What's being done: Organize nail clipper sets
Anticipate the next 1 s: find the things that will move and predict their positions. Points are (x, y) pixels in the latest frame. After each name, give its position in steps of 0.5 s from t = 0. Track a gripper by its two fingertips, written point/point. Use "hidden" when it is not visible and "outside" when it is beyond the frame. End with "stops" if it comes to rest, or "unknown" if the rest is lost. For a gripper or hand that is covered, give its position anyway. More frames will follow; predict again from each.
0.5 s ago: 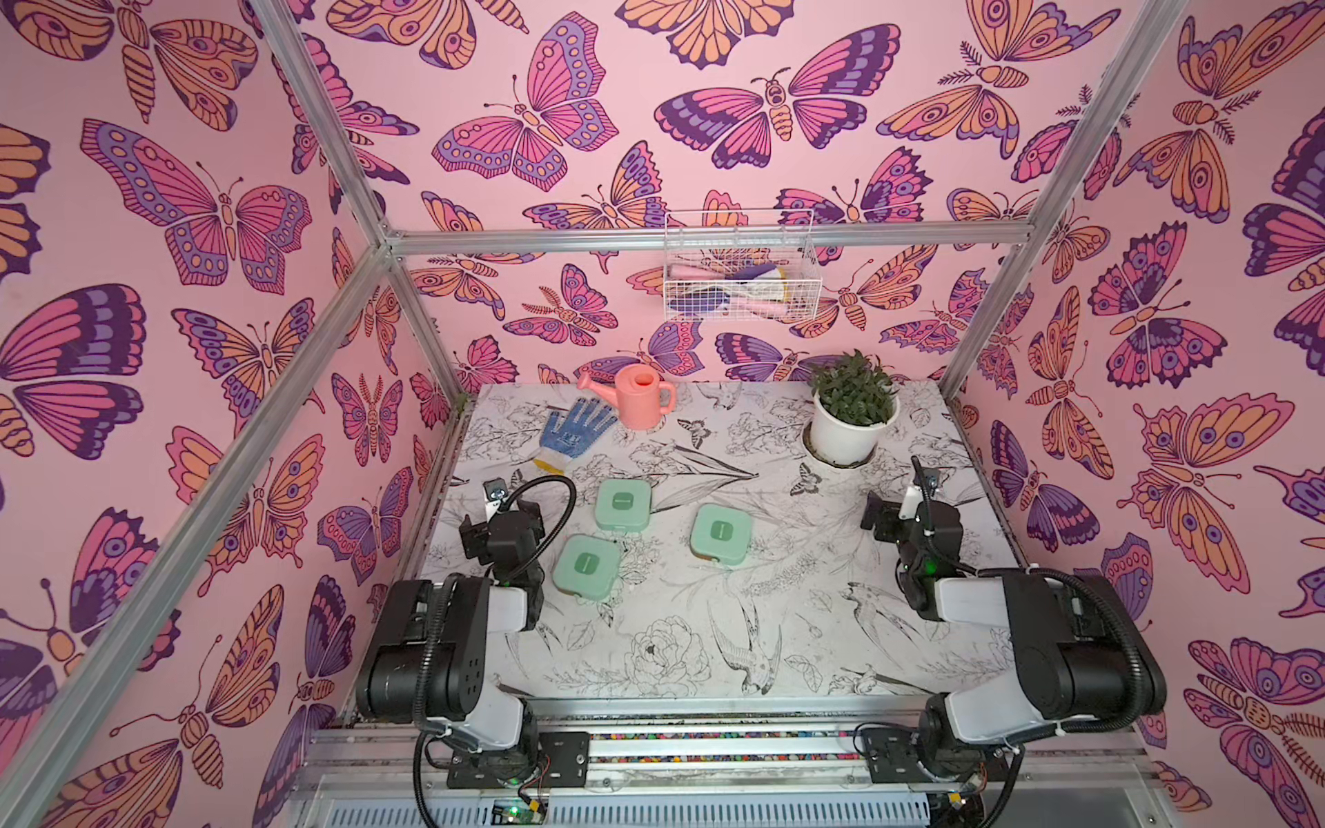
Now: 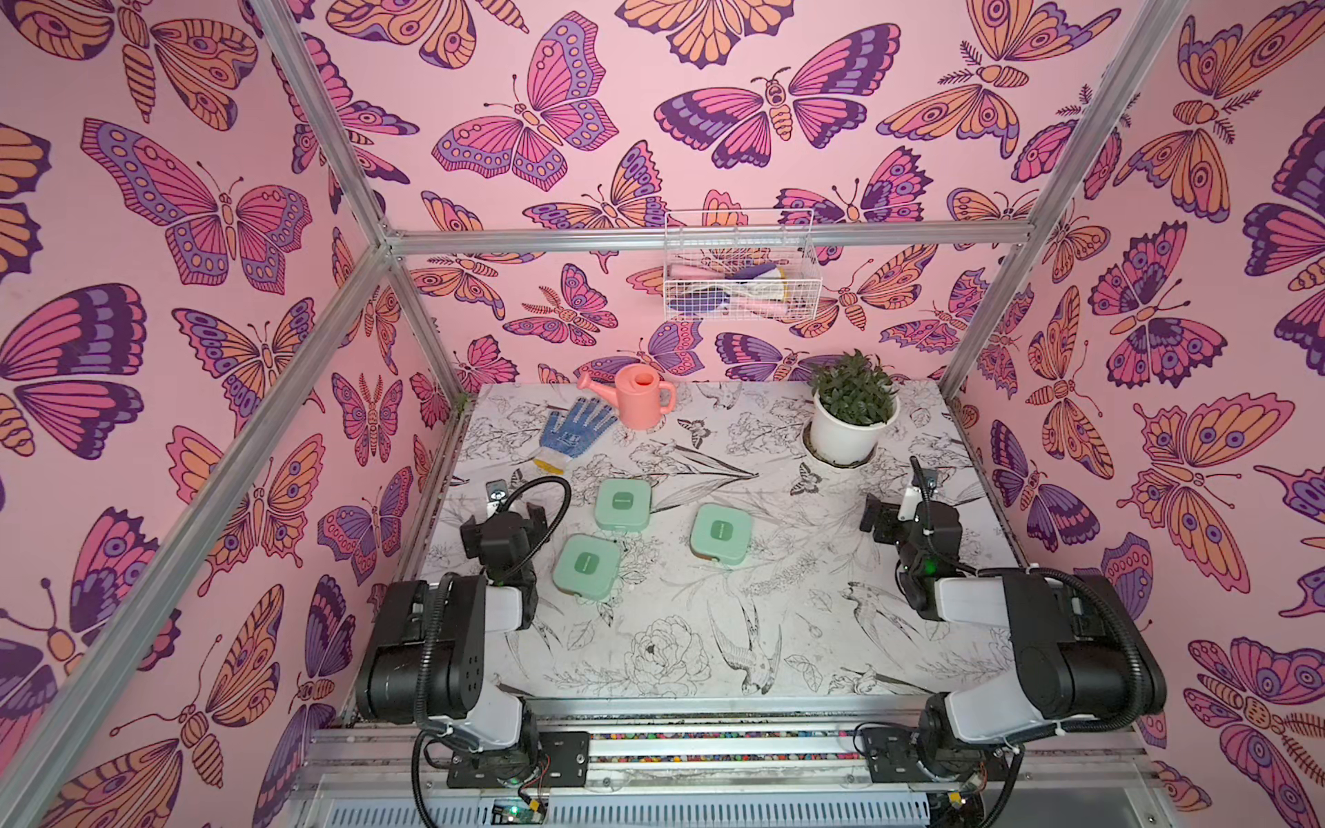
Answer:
robot's left gripper: (479, 517)/(530, 506) (520, 506)/(569, 506) (521, 506)/(570, 506)

